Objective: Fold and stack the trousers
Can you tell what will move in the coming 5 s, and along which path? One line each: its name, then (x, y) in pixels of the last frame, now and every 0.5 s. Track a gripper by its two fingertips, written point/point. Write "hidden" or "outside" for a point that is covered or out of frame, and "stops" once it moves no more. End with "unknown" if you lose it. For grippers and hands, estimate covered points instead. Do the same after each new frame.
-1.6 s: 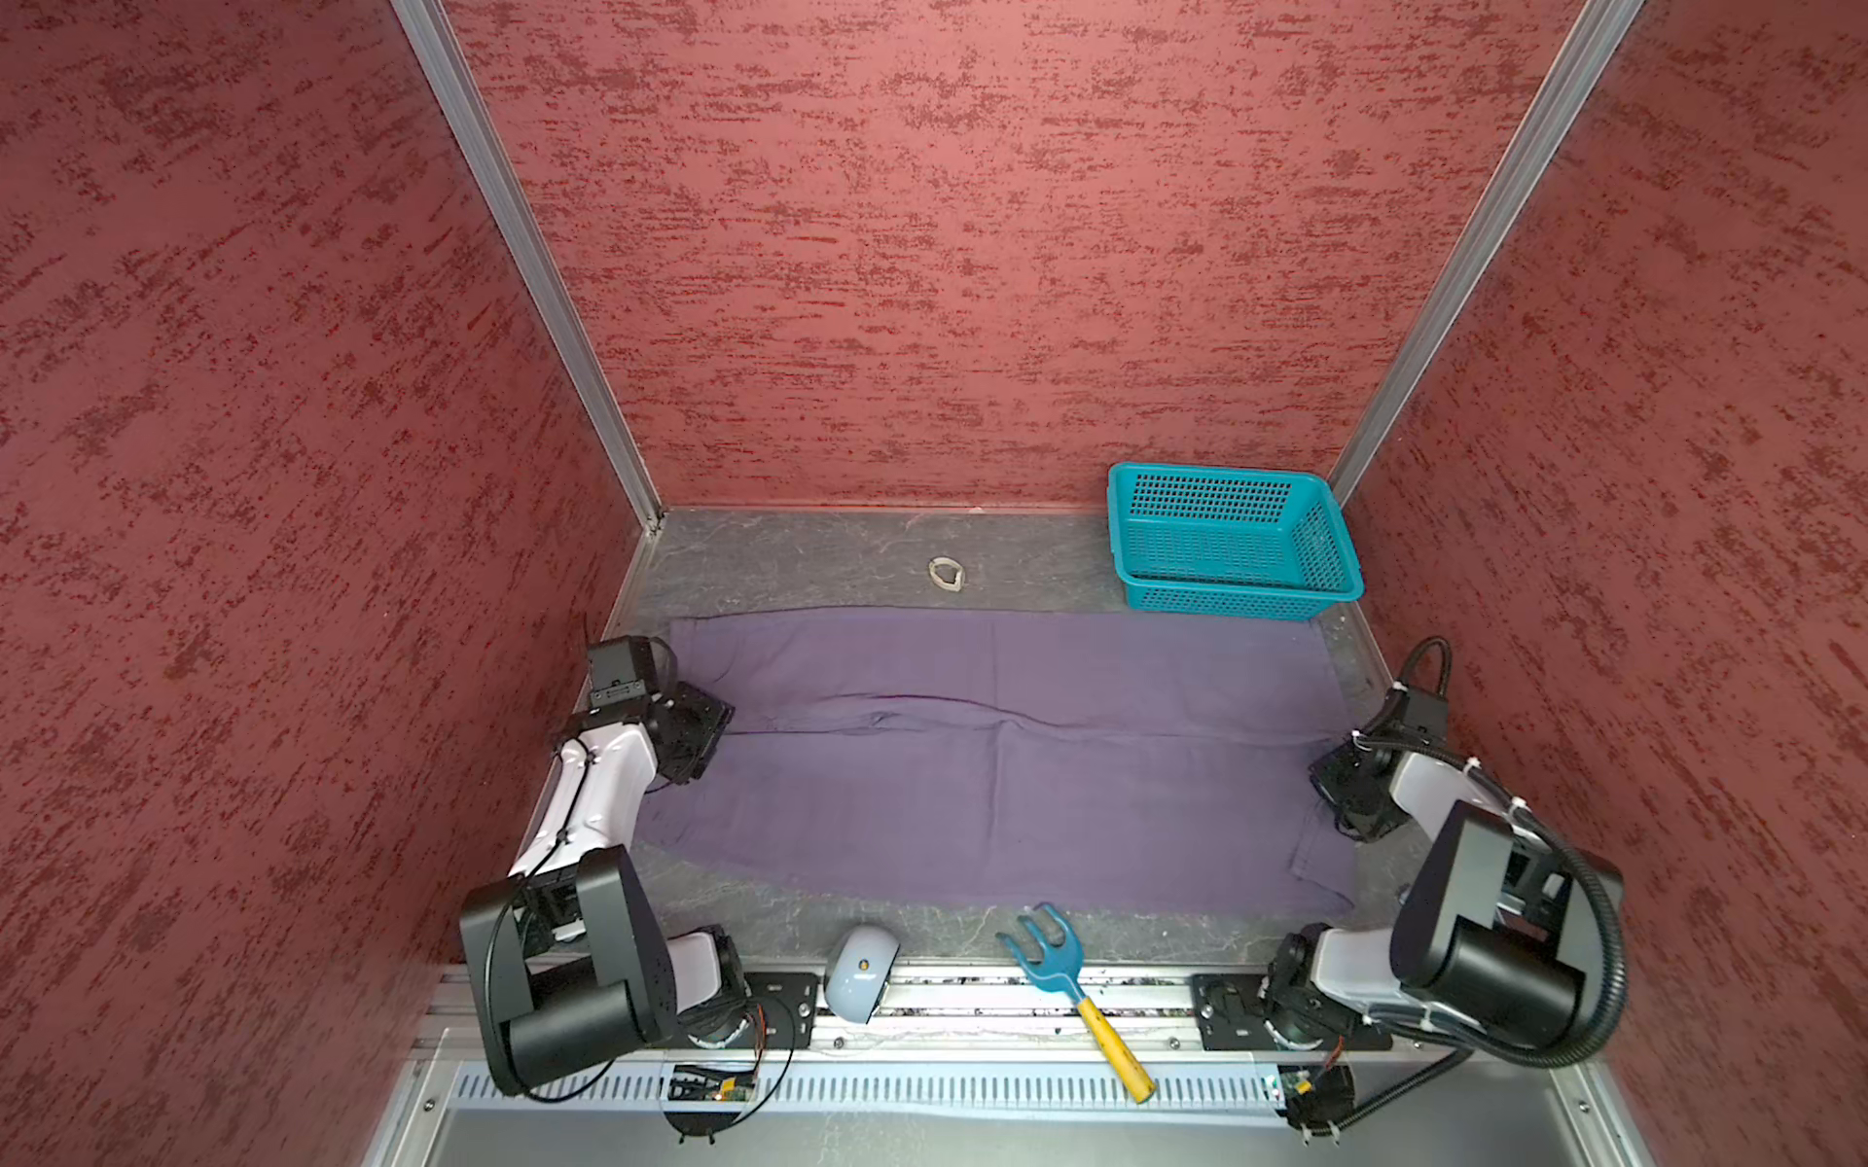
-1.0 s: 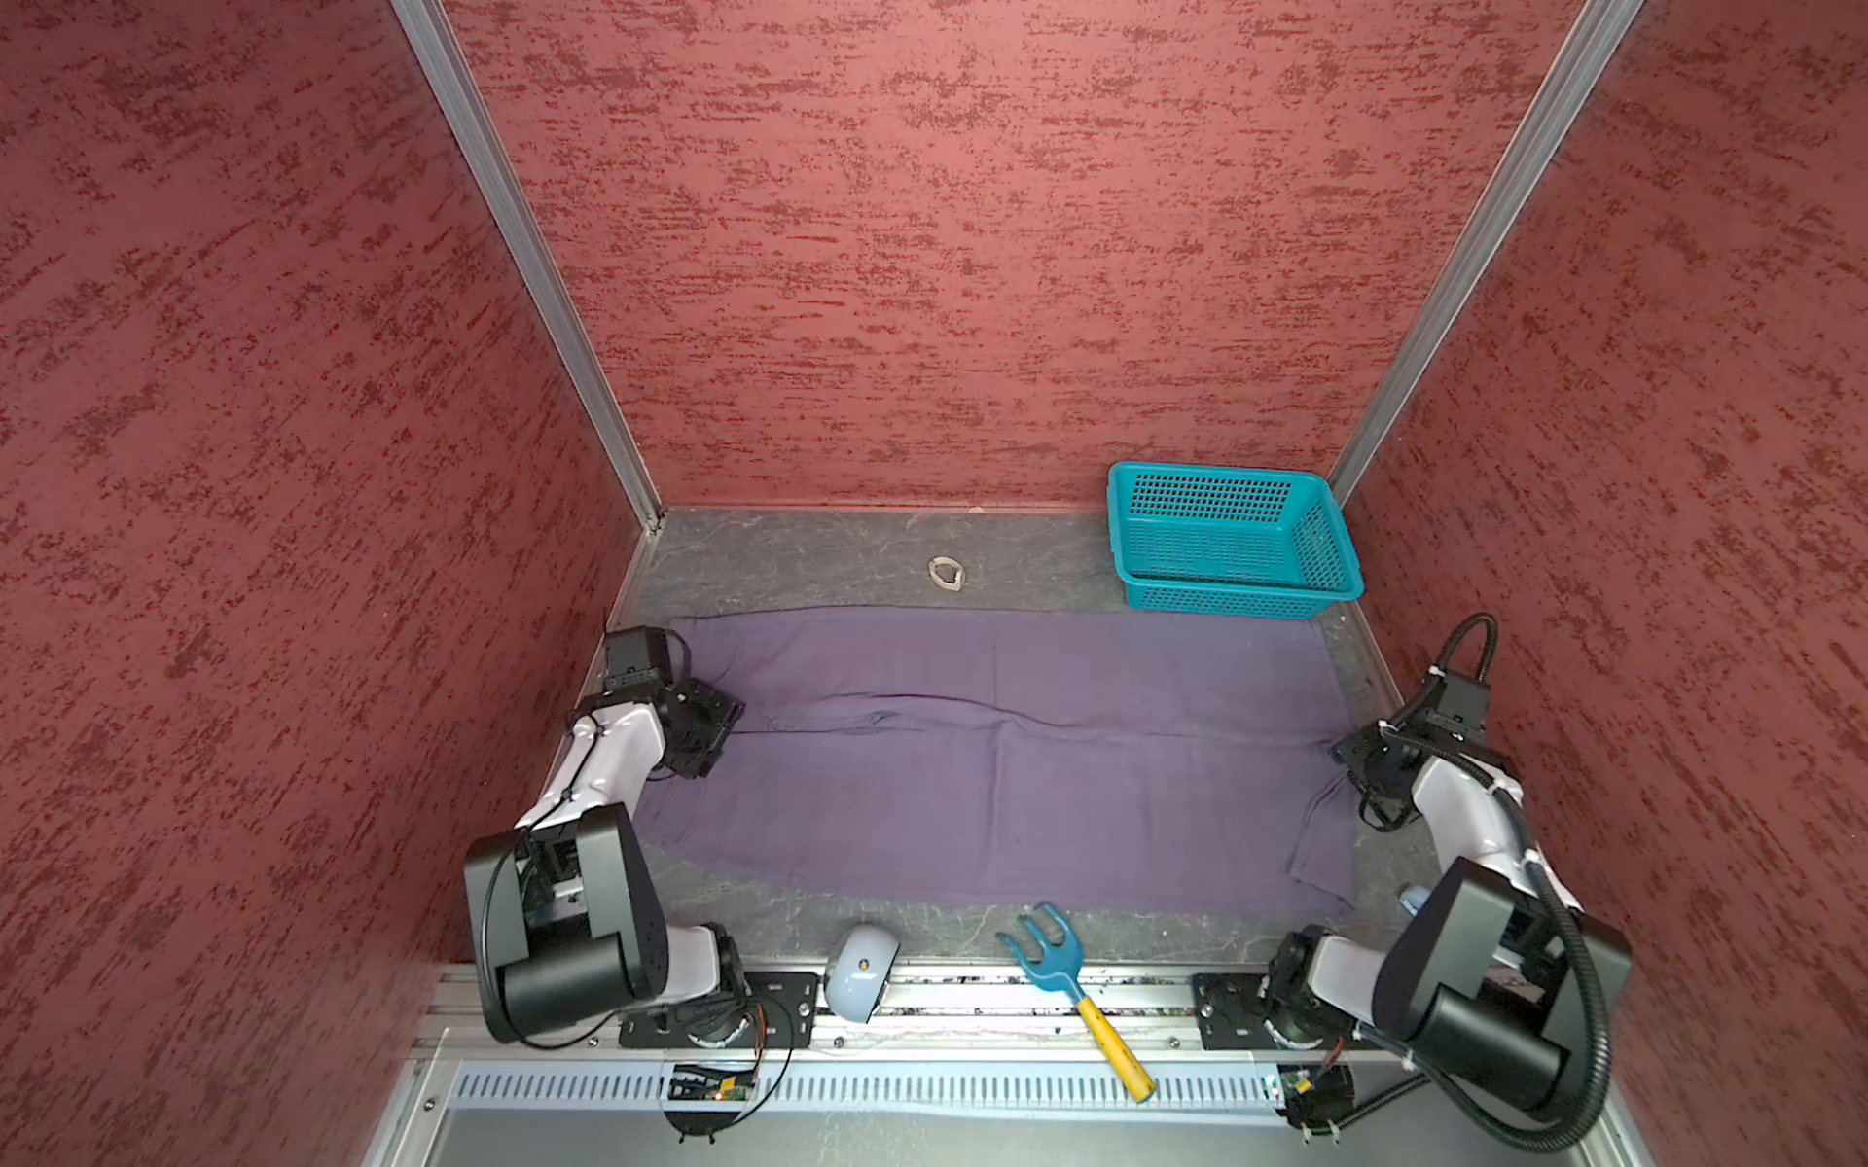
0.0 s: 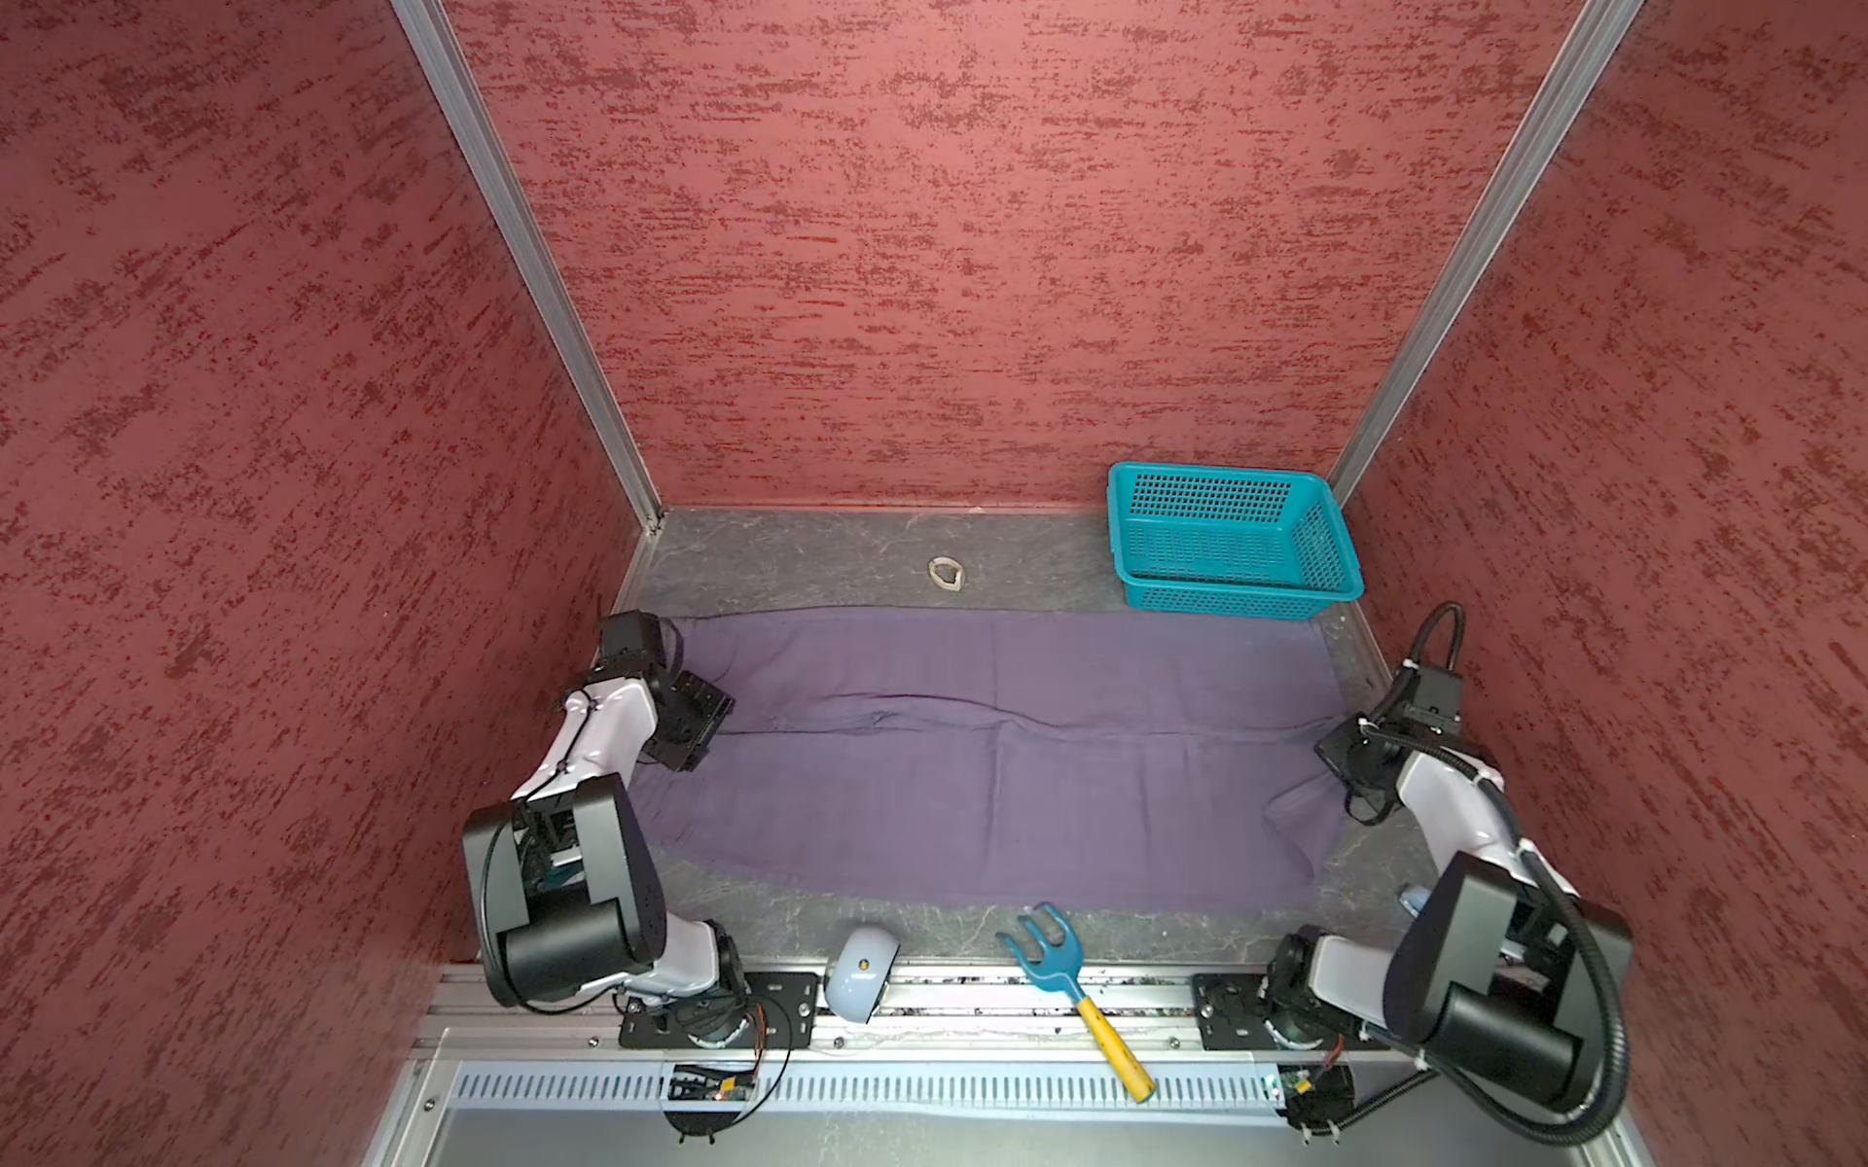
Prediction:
purple trousers: (998, 756) (998, 756) (998, 756) (998, 756) (1001, 754) (1011, 749) (1012, 742) (982, 726) (970, 702) (991, 698) (991, 697)
robot's left gripper: (706, 747)/(728, 713) (654, 782)/(674, 736) (652, 827)/(677, 773) (644, 860)/(673, 801) (676, 819)/(676, 818) (686, 802)/(687, 800) (697, 786)/(698, 784) (648, 783)/(648, 780) (575, 765)/(574, 763) (558, 676)/(558, 673) (584, 671)/(584, 669)
robot's right gripper: (1344, 764)/(1345, 765) (1366, 751)/(1385, 771) (1356, 735)/(1382, 761) (1341, 742)/(1369, 770) (1277, 756)/(1317, 784) (1254, 802)/(1281, 817) (1273, 812)/(1274, 812) (1388, 716)/(1388, 717) (1426, 672)/(1427, 672) (1449, 657)/(1449, 657) (1429, 668)/(1430, 669)

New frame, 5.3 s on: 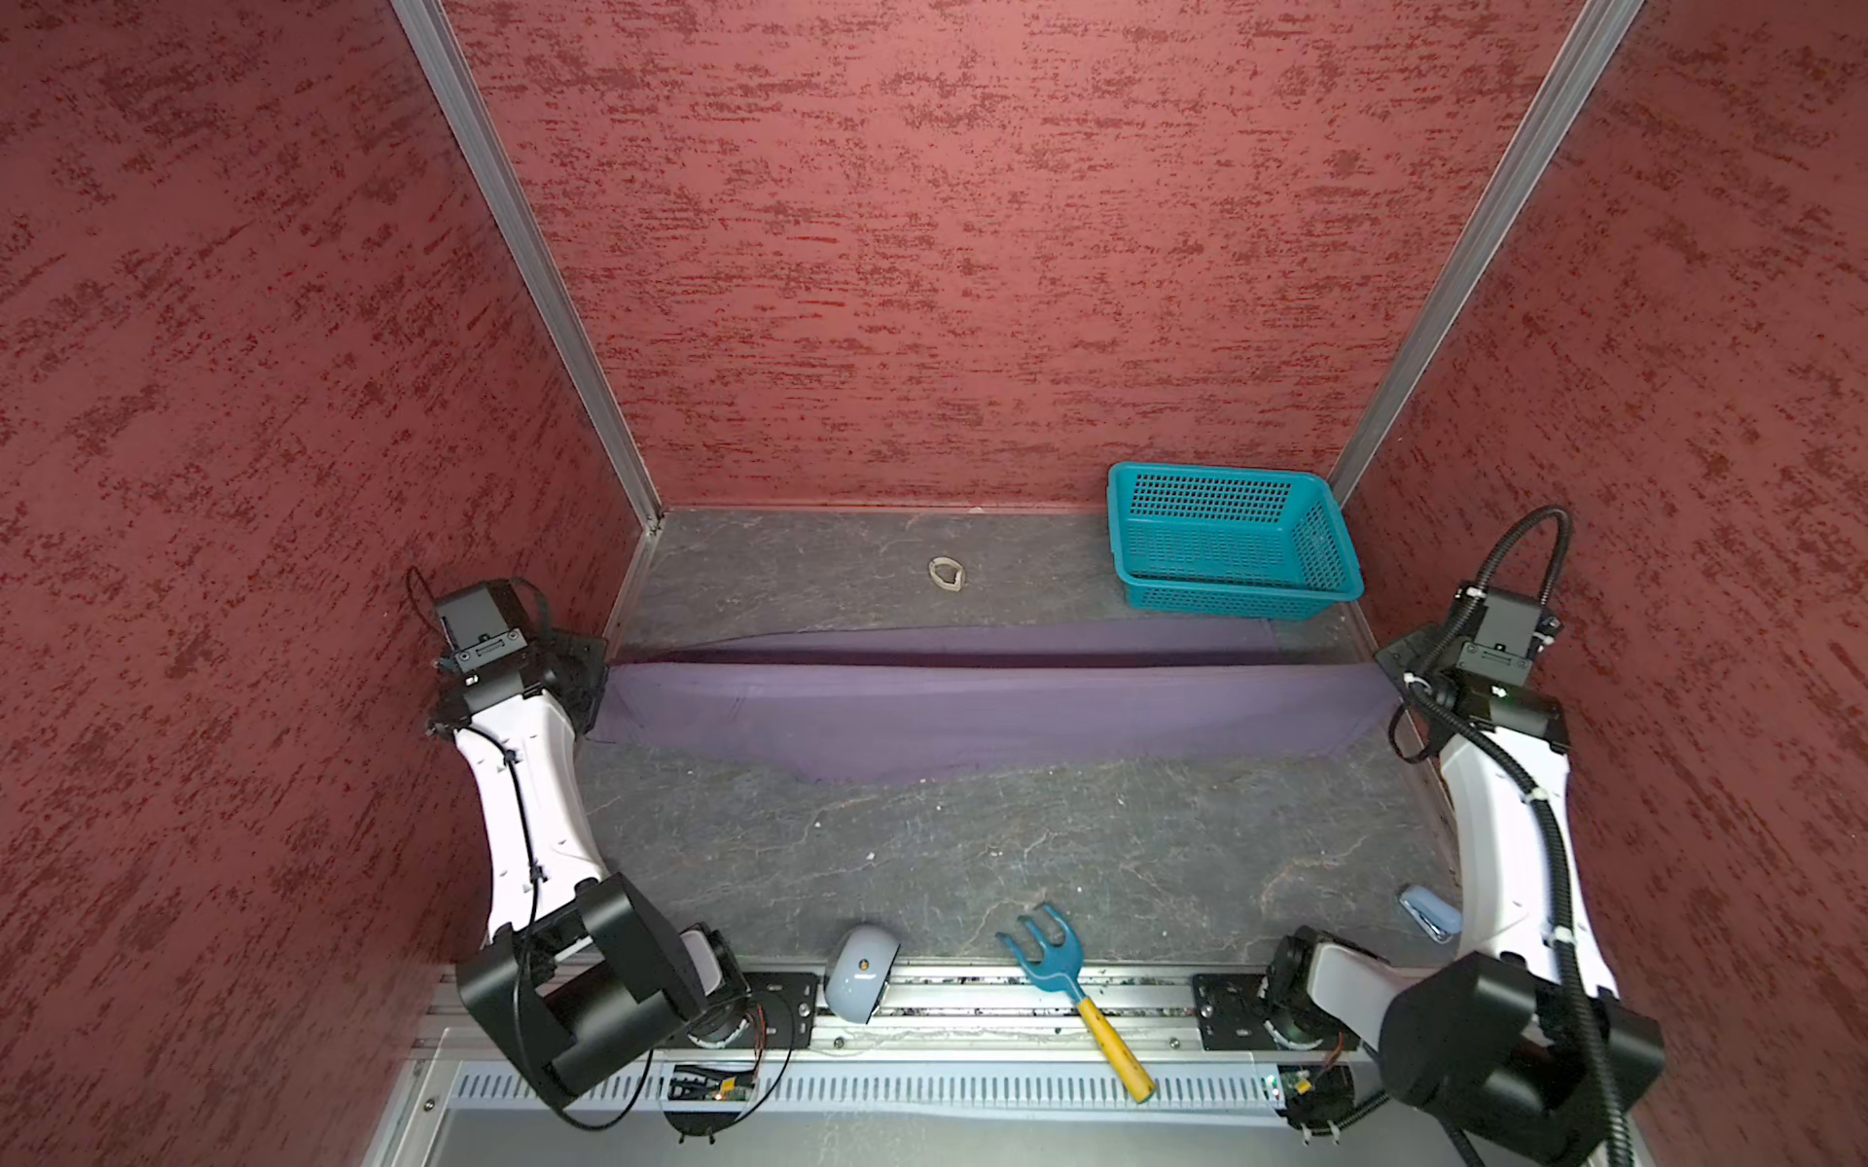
robot's left gripper: (591, 675)/(592, 672) (574, 685)/(574, 682) (573, 694)/(573, 691) (609, 670)/(610, 668) (644, 657)/(645, 656) (651, 673)/(652, 671) (657, 635)/(658, 633) (661, 634)/(664, 628) (643, 618)/(660, 582) (672, 602)/(684, 581) (813, 615)/(824, 606)
robot's right gripper: (1421, 666)/(1421, 666) (1439, 668)/(1440, 669) (1434, 686)/(1434, 686) (1392, 670)/(1393, 670) (1353, 678)/(1354, 678) (1332, 723)/(1332, 723) (1362, 619)/(1362, 619) (1320, 607)/(1320, 607) (1301, 606)/(1311, 626) (1307, 639)/(1326, 667) (1298, 731)/(1302, 735)

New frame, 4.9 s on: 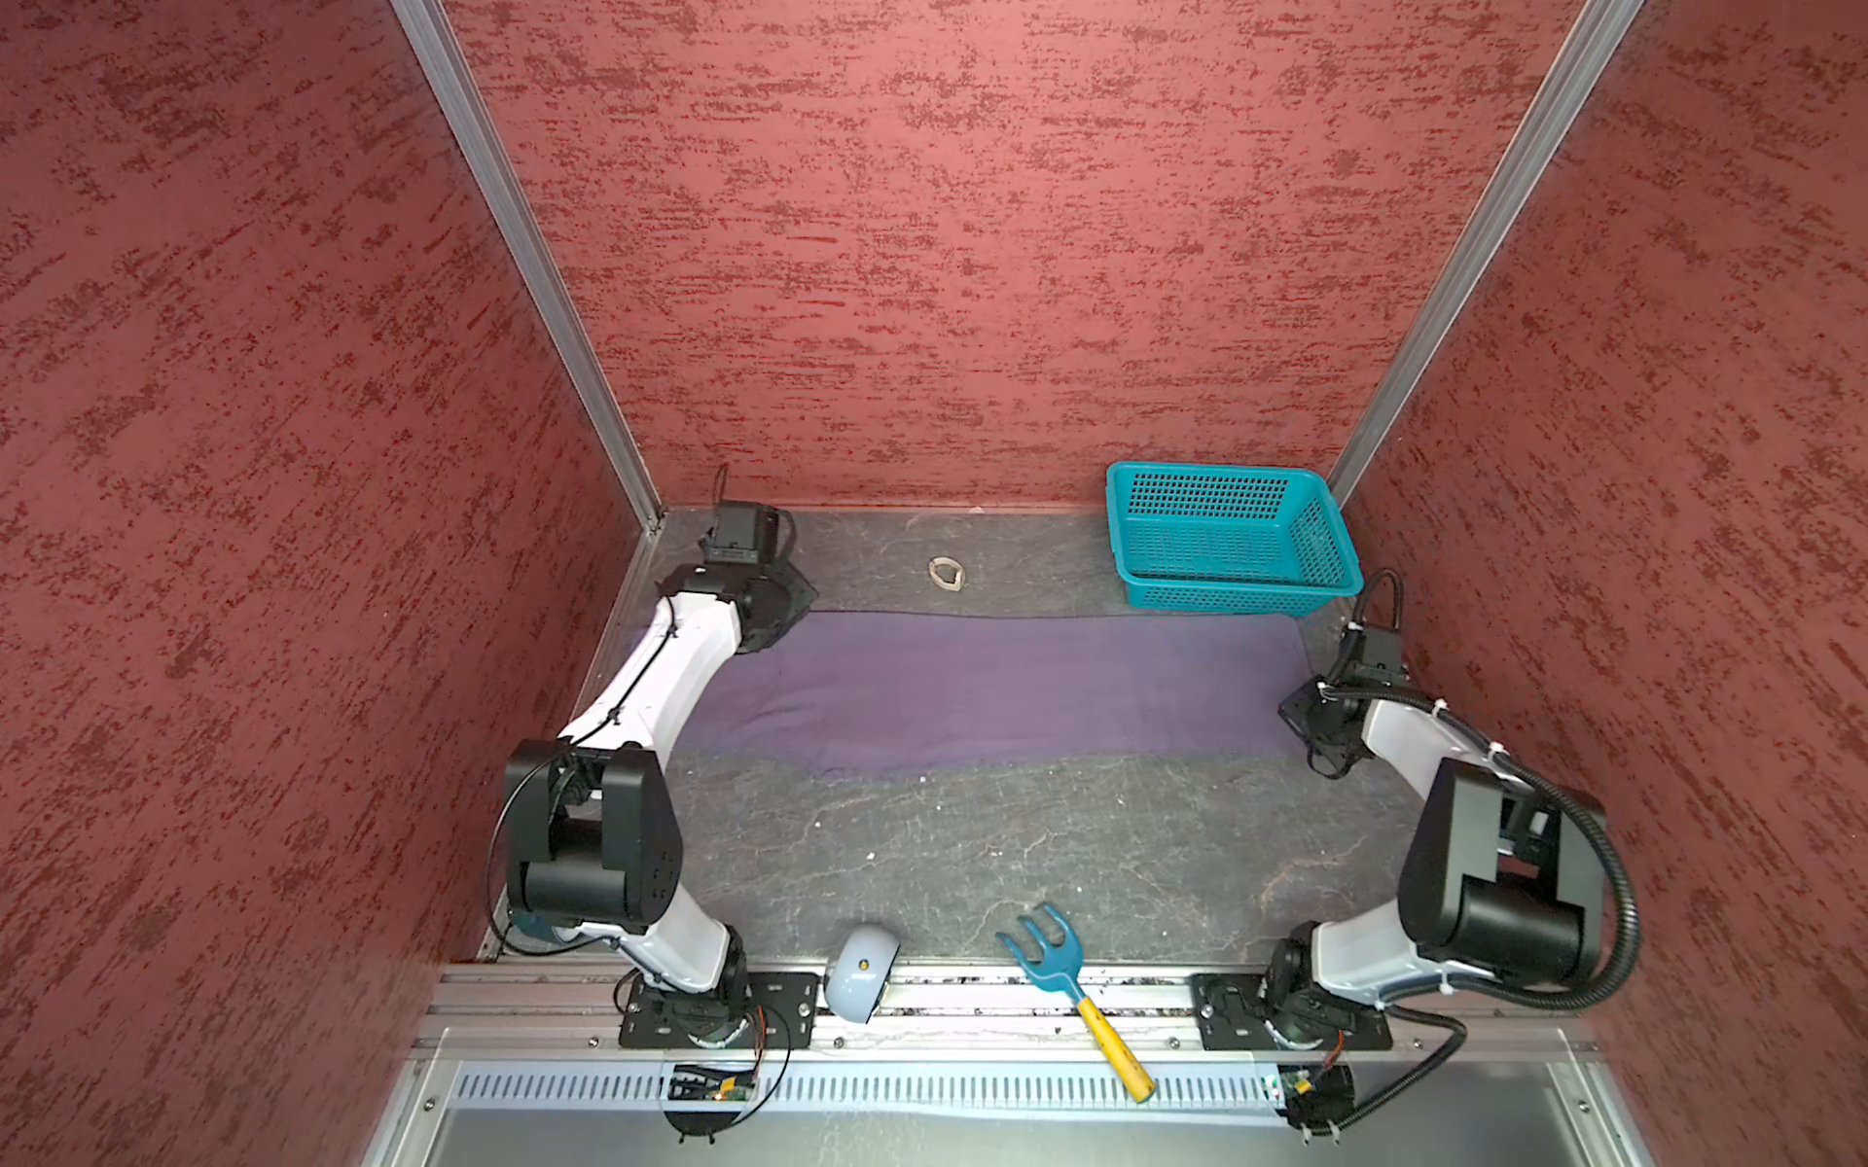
purple trousers: (963, 689) (963, 689) (963, 689) (963, 689) (963, 689) (966, 689) (942, 692) (917, 694) (893, 694) stops
robot's left gripper: (787, 611)/(794, 604) (921, 616)/(939, 608) (1034, 632)/(1061, 628) (1080, 650)/(1109, 647) (1109, 693)/(1138, 692) (1122, 699)/(1146, 697) (1125, 725)/(1126, 725) (941, 629)/(942, 629) (906, 704)/(906, 703) (915, 721)/(916, 721) (916, 718)/(917, 718)
robot's right gripper: (1302, 724)/(1305, 728) (1292, 729)/(1303, 740) (1287, 738)/(1300, 751) (1286, 723)/(1317, 758) (1280, 716)/(1286, 724) (1310, 694)/(1311, 695) (1266, 656)/(1267, 657) (1140, 645)/(1143, 646) (1027, 690)/(1029, 690) (999, 713)/(1001, 713) (977, 741)/(996, 735)

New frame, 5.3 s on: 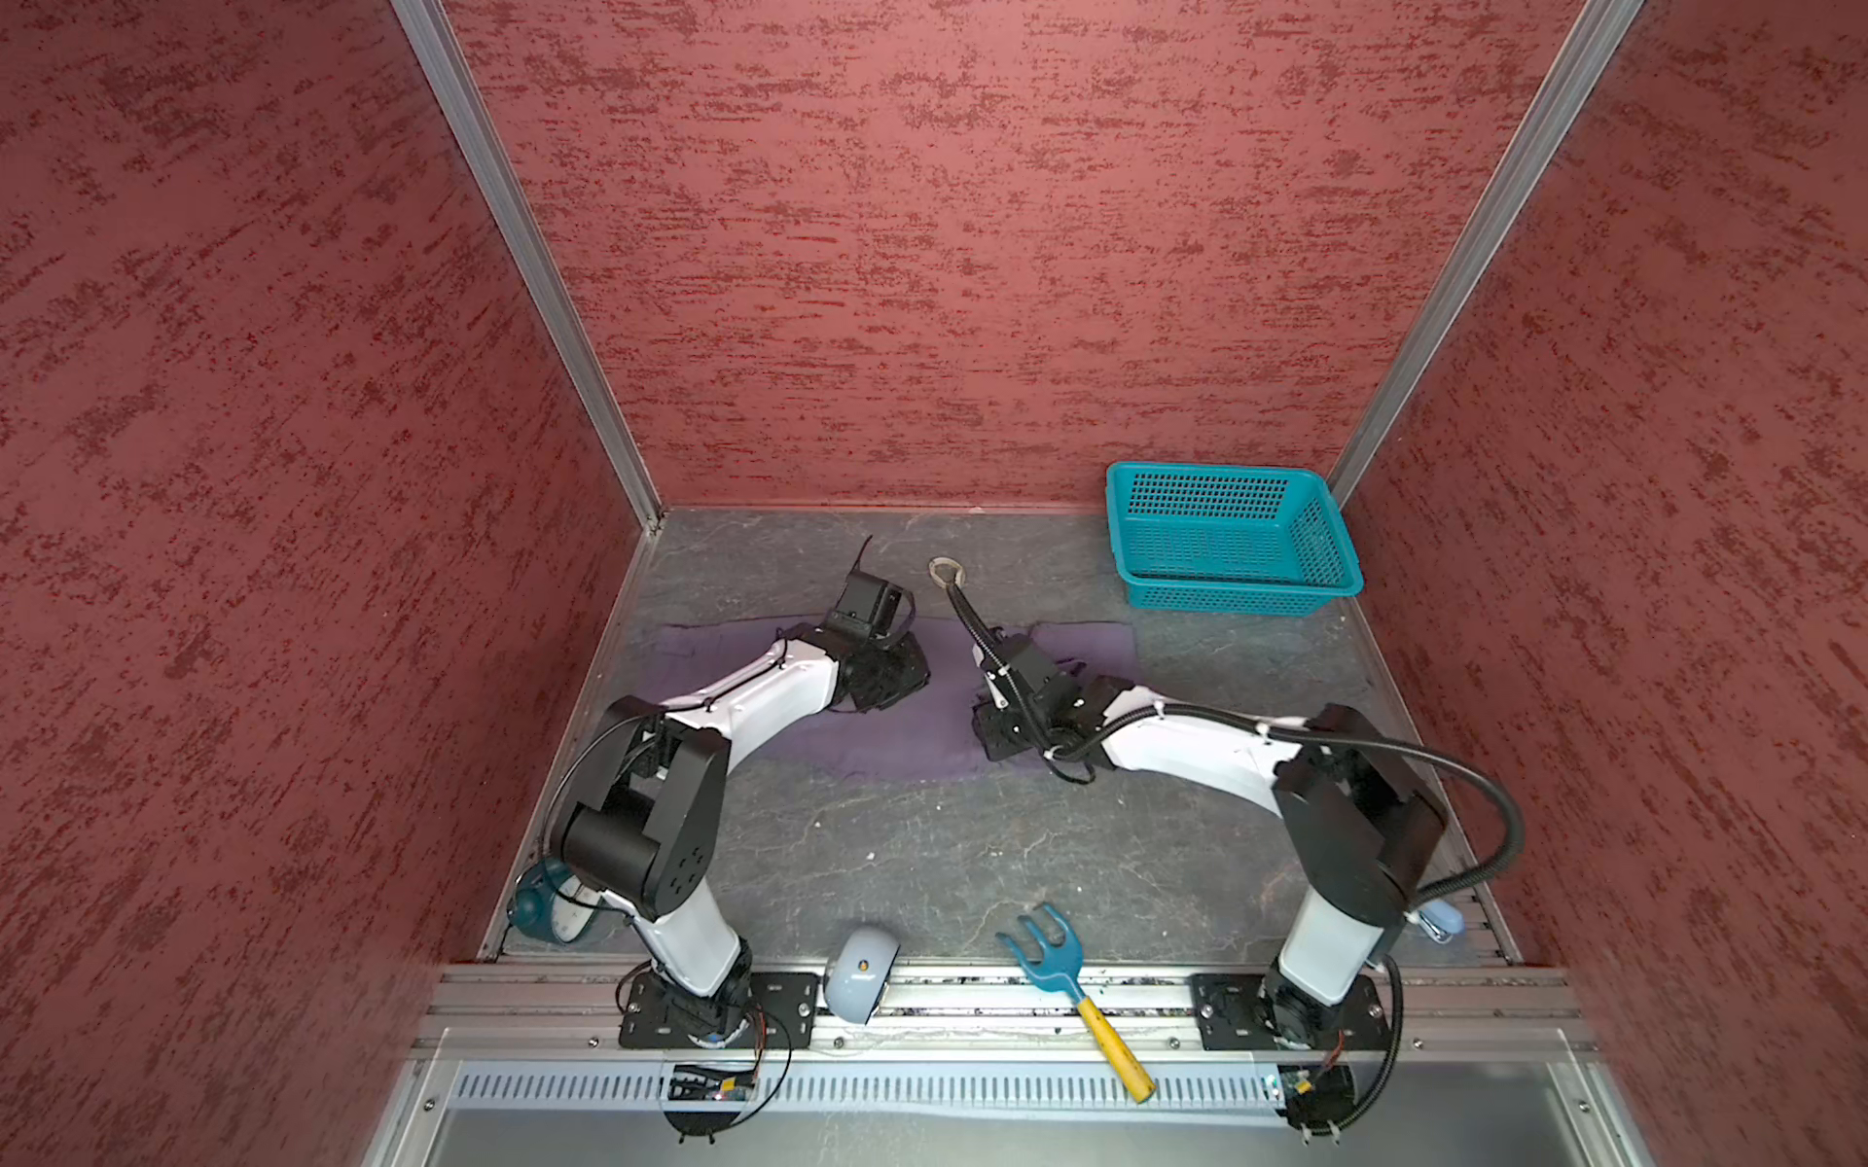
purple trousers: (893, 694) (893, 694) (893, 694) (893, 694) (893, 694) (893, 694) (893, 694) (893, 694) (902, 694) (933, 699) (946, 700)
robot's left gripper: (911, 686)/(928, 675) (1015, 668)/(1048, 665) (1025, 672)/(1065, 686) (1010, 689)/(1045, 706) (1020, 701)/(1022, 701) (918, 690)/(940, 679) (913, 692)/(941, 674) (905, 707)/(937, 688) (908, 712)/(940, 692) (940, 715)/(975, 699) (975, 715)/(1009, 703)
robot's right gripper: (974, 728)/(1001, 718) (1100, 672)/(1124, 673) (1118, 696)/(1142, 703) (1122, 698)/(1146, 709) (1125, 697)/(1149, 710) (1131, 713)/(1158, 727) (1123, 713)/(1152, 729) (1108, 717)/(1134, 733) (1129, 730)/(1130, 731) (1174, 711)/(1196, 721) (1192, 704)/(1214, 715)

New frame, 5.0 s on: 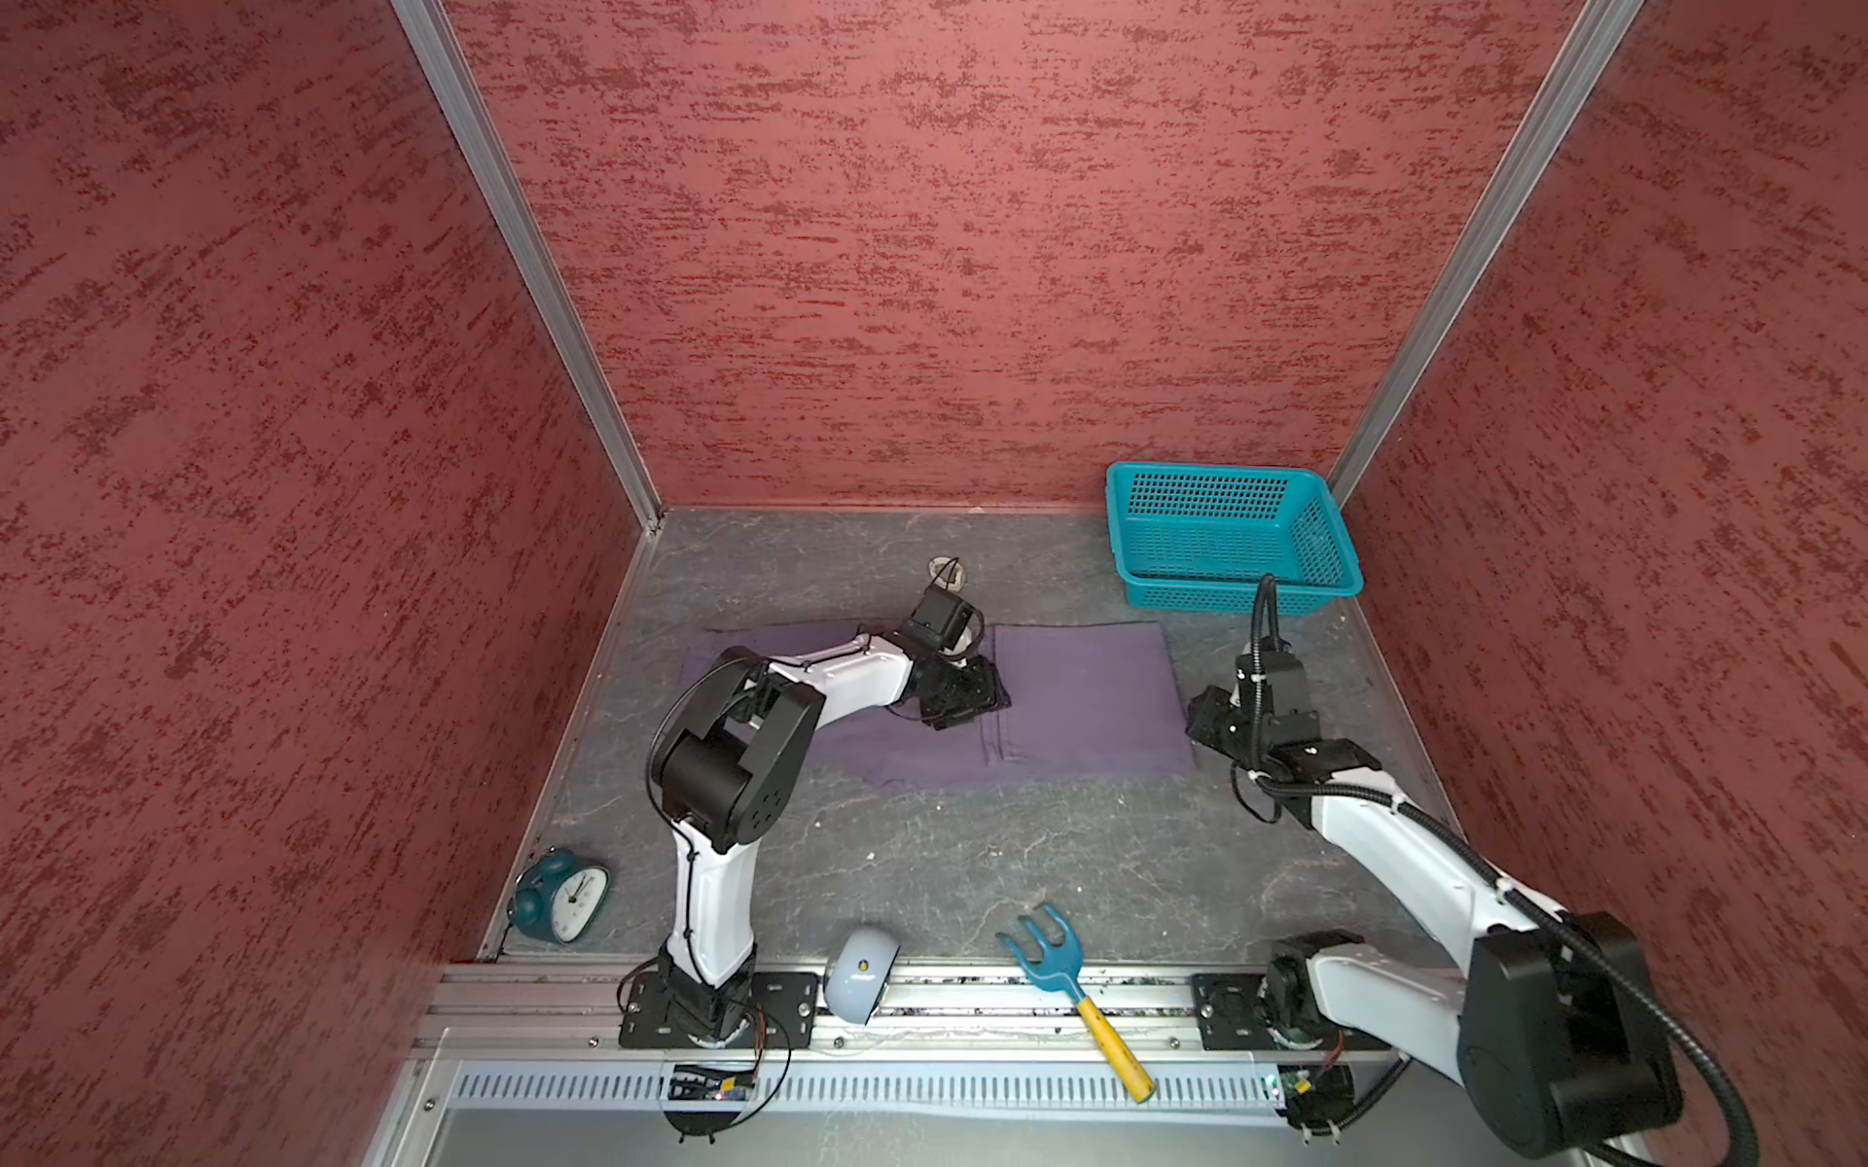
purple trousers: (946, 700) (946, 700) (946, 700) (940, 700) (934, 700) (934, 700) (950, 701) (1034, 704) (1138, 708) (1131, 709) (1107, 711)
robot's left gripper: (975, 715)/(1009, 703) (994, 708)/(1003, 705) (1008, 708)/(1009, 708) (1002, 677)/(1004, 676) (913, 708)/(945, 691) (907, 675)/(933, 658) (882, 689)/(905, 672) (803, 670)/(825, 646) (807, 690)/(829, 665) (818, 696)/(836, 674) (859, 714)/(868, 704)
robot's right gripper: (1192, 704)/(1214, 715) (1191, 723)/(1214, 734) (1188, 727)/(1210, 739) (1187, 735)/(1210, 747) (1179, 735)/(1207, 750) (1147, 717)/(1175, 733) (1137, 724)/(1137, 724) (1292, 673)/(1293, 674) (1305, 630)/(1306, 631) (1163, 616)/(1164, 617) (1069, 624)/(1070, 624)

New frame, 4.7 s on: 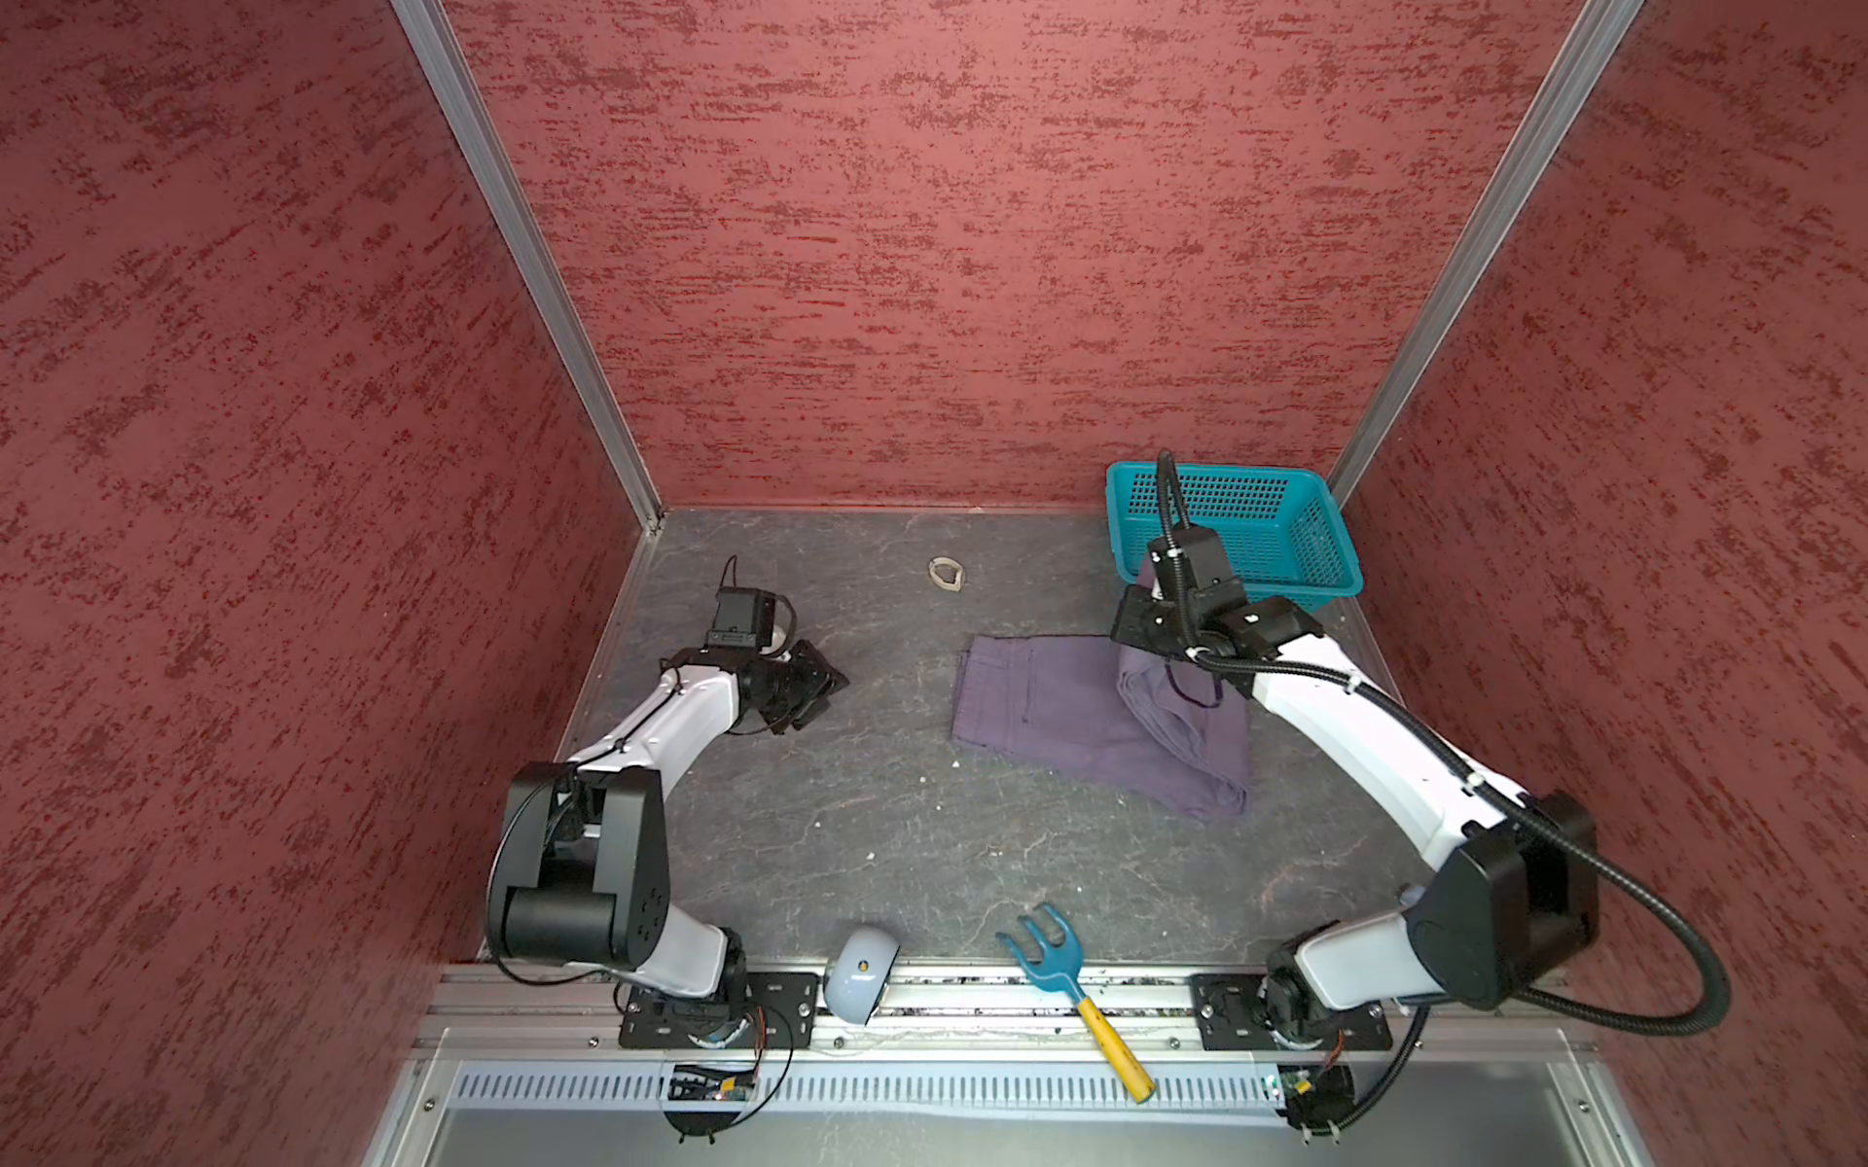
purple trousers: (1118, 709) (1101, 712) (1084, 715) (1080, 709) (1080, 709) (1079, 709) (1076, 711) (1073, 714) (1071, 715) stops
robot's left gripper: (830, 702)/(847, 682) (863, 714)/(873, 704) (876, 720)/(891, 704) (931, 684)/(951, 669) (966, 716)/(979, 710) (979, 706)/(981, 705) (927, 754)/(955, 739) (943, 703)/(973, 688) (968, 733)/(969, 732) (983, 725)/(988, 722) (910, 755)/(948, 731)
robot's right gripper: (1128, 617)/(1129, 617) (1041, 631)/(1043, 631) (971, 674)/(991, 674) (1004, 638)/(1026, 637) (1100, 664)/(1122, 669) (1110, 670)/(1132, 676) (1107, 683)/(1129, 689) (1101, 688)/(1125, 695) (1103, 730)/(1125, 736) (1107, 717)/(1129, 722) (1110, 713)/(1133, 718)

